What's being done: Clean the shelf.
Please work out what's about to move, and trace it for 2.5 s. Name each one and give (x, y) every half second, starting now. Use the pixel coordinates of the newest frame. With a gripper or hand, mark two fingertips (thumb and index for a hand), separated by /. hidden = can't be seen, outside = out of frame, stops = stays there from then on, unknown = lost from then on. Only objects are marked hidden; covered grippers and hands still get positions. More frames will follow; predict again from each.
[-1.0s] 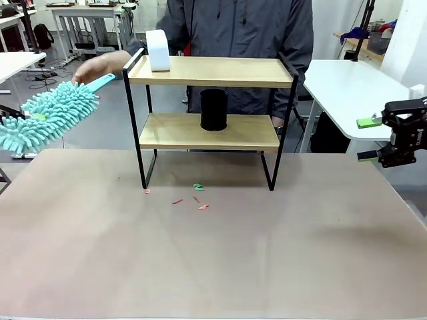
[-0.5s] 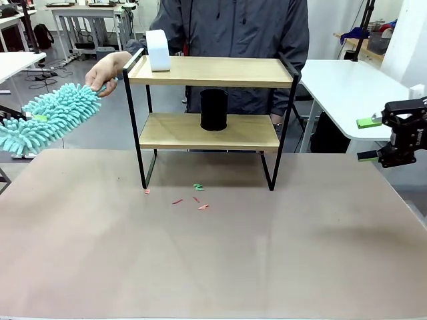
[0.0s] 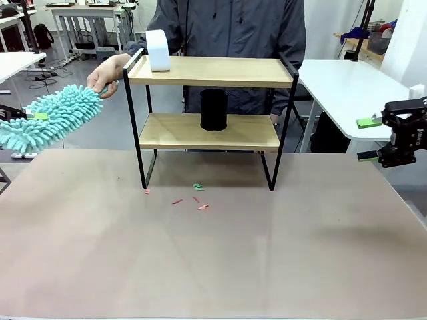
turquoise microfiber duster: (52, 116) (113, 95) (179, 39) (201, 39) stops
hand on the left: (101, 97)/(95, 91) (144, 103)/(141, 97) (187, 92)/(187, 89) (207, 87)/(202, 94) stops
hand on the right: (271, 124)/(274, 131) (268, 122)/(271, 129) outside (253, 121)/(257, 129) stops
robot's left gripper: (44, 112)/(46, 137) (60, 119)/(64, 142) (99, 132)/(107, 162) stops
robot's right gripper: (357, 157)/(356, 126) (357, 157)/(356, 126) (348, 159)/(348, 127) (308, 171)/(308, 139) (324, 164)/(325, 132) (323, 166)/(323, 134)

